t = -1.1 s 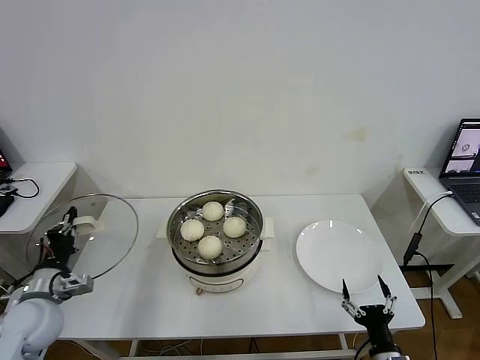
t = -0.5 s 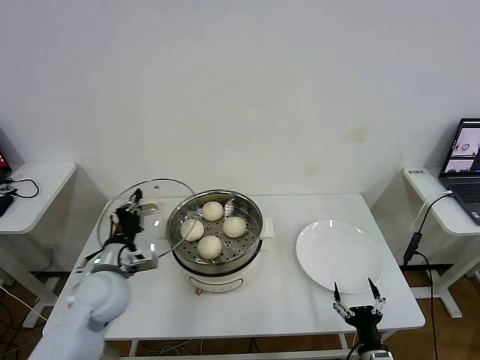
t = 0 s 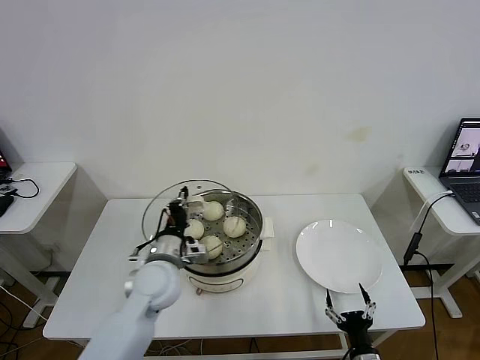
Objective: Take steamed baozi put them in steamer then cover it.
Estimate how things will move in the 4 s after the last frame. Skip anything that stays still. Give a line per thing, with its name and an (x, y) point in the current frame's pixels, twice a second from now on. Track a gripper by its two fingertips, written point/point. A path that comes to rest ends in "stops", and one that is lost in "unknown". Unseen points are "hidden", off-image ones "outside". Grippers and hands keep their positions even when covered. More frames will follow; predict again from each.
glass lid with white handle: (190, 220) (199, 222) (207, 224) (215, 226) stops
robot's left gripper: (183, 188)/(184, 191) (207, 191)/(208, 193) (212, 196)/(212, 199) (212, 197)/(212, 200) (208, 192)/(212, 209) (207, 202)/(214, 226) (167, 219)/(195, 238) (115, 270)/(154, 273) (99, 301)/(137, 297)
robot's right gripper: (361, 284)/(330, 288) (358, 286)/(328, 290) (357, 288)/(327, 292) (357, 289)/(327, 293) (356, 290)/(325, 294) (354, 291)/(324, 297) (360, 291)/(330, 297) (351, 291)/(321, 299) (348, 291)/(318, 299)

